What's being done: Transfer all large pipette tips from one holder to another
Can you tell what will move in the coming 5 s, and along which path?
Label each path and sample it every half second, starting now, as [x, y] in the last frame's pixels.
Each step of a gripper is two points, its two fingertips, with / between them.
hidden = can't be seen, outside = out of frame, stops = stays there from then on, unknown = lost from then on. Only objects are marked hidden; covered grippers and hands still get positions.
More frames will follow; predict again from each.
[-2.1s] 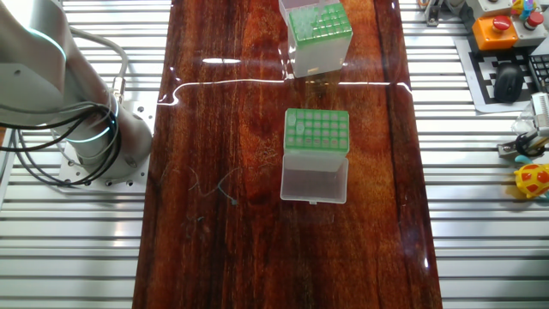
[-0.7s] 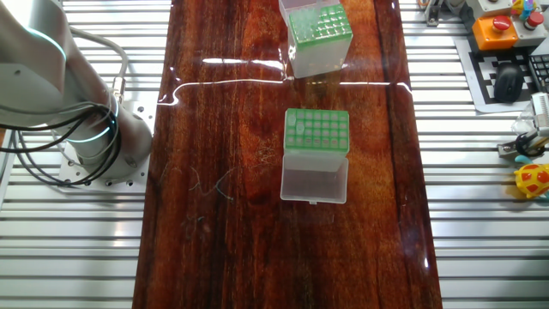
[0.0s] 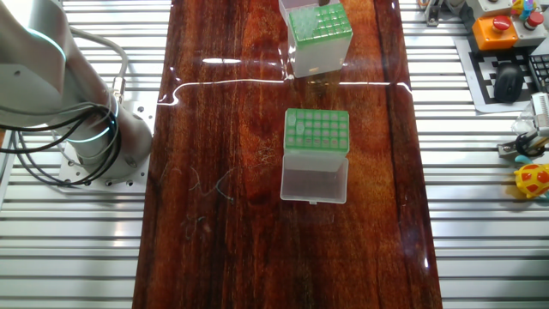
gripper: outside/[321, 2] outside/[324, 5] [311, 8]/[323, 22] [312, 10]/[326, 25] [312, 10]/[323, 26] [313, 31]/[322, 47] [303, 62]/[309, 70] [302, 58]/[311, 75] [306, 98]/[310, 107] [304, 104]/[309, 113] [305, 107]/[309, 116]

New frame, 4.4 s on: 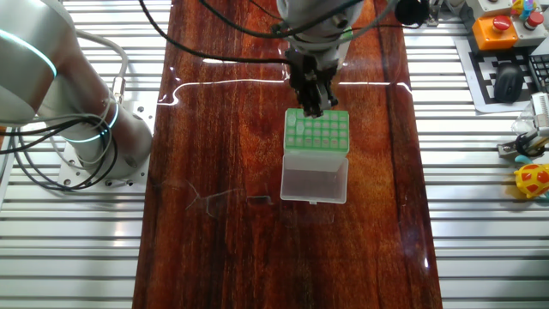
gripper: [304, 103]/[309, 112] [305, 104]/[309, 113] [303, 117]/[307, 126] [303, 118]/[306, 126] [303, 123]/[306, 132] [302, 121]/[305, 130] [302, 122]/[306, 131] [301, 124]/[304, 133] [301, 127]/[303, 133] [301, 123]/[303, 127] [299, 111]/[300, 115]

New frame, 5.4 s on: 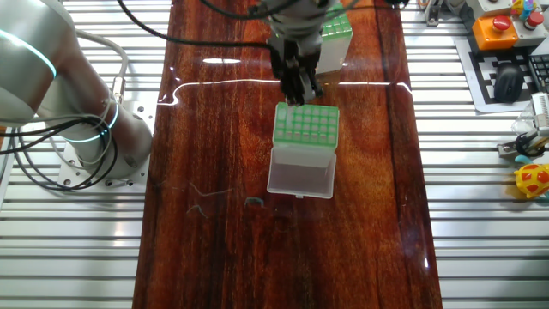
large translucent pipette tip: [290, 116] [286, 109] [287, 106] [286, 102] [288, 91] [295, 57] [297, 50] [300, 33] [304, 15] [308, 12] [317, 7]
gripper: [291, 98]/[293, 102] [285, 88]/[287, 93] [290, 83]/[292, 87] [288, 83]/[290, 88] [290, 71]/[292, 75] [301, 32]/[302, 36] [302, 30]/[304, 33] [305, 8]/[307, 12] outside outside outside

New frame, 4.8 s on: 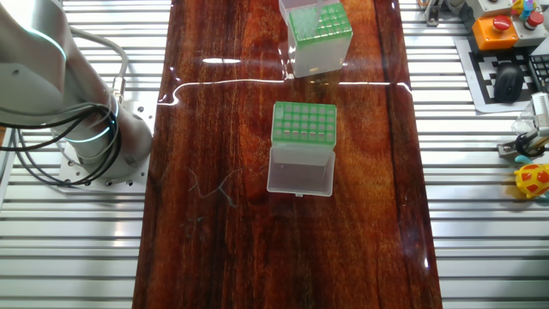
gripper: outside outside outside outside outside outside/[318, 3] [302, 5]/[313, 20] [292, 18]/[303, 32] [291, 20]/[301, 34] [294, 52]/[306, 68] [296, 55]/[308, 70]

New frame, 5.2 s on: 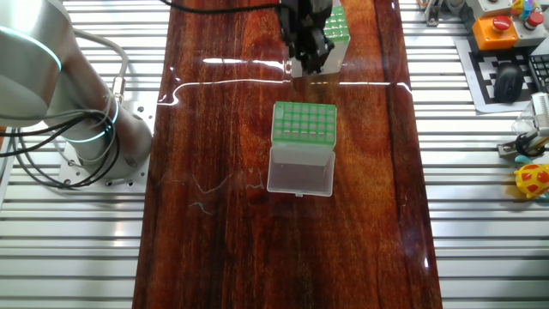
gripper: [296, 59]/[307, 74] [298, 83]/[309, 99] [297, 82]/[308, 98] [298, 82]/[309, 98] [282, 88]/[292, 104] [277, 92]/[286, 107] [275, 93]/[285, 108] [278, 103]/[287, 118] [275, 110]/[279, 118] [275, 112]/[280, 120] [276, 112]/[278, 116]

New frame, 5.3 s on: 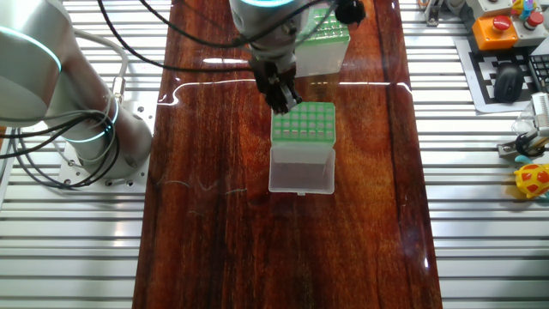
large translucent pipette tip: [278, 117] [278, 99] [279, 81] [279, 69] [278, 57] [277, 45] [276, 37] [275, 31] [280, 29] [302, 14] [301, 16]
gripper: [273, 103]/[275, 107] [271, 81]/[274, 85] [276, 58]/[279, 63] [279, 49]/[281, 53] [279, 48]/[282, 53] [276, 25]/[279, 29] [273, 5]/[275, 9] [273, 5]/[276, 9] outside outside outside

